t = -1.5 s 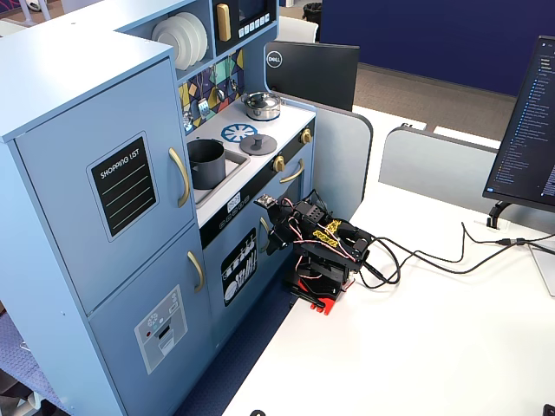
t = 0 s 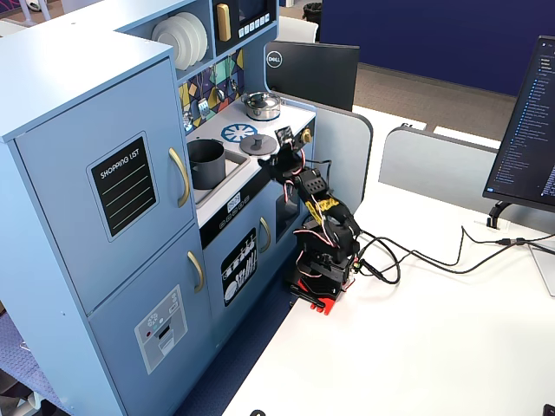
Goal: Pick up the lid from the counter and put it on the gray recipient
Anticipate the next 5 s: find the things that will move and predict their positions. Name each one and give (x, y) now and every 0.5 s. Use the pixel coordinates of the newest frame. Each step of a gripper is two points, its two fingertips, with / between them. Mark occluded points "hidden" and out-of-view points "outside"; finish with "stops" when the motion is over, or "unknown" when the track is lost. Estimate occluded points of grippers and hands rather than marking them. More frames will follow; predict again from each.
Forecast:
gray round lid: (258, 144) (258, 144) (258, 144) (258, 144) (258, 144) (256, 139) (242, 127) (218, 127) (203, 143) (203, 148) (204, 149)
black robot gripper: (258, 161)/(262, 161) (251, 152)/(260, 151) (244, 143)/(258, 140) (242, 138)/(258, 136) (249, 139)/(259, 137) (250, 135)/(256, 133) (235, 124)/(241, 121) (211, 125)/(216, 121) (194, 140)/(199, 135) (195, 146)/(199, 142) (196, 150)/(203, 143)

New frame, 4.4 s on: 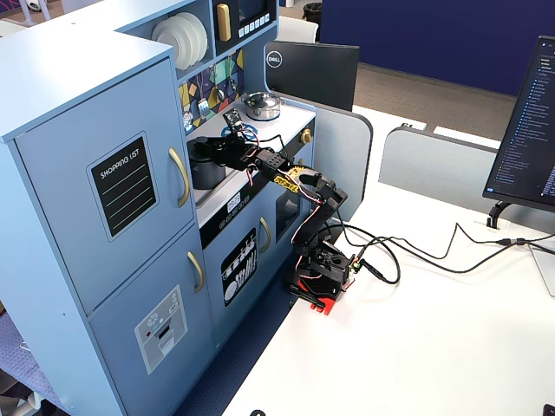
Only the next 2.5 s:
black robot gripper: (194, 146)/(199, 141) (196, 148)/(201, 143) (194, 156)/(211, 143) (235, 206)/(242, 203) (259, 244)/(262, 245) (266, 256)/(268, 257)

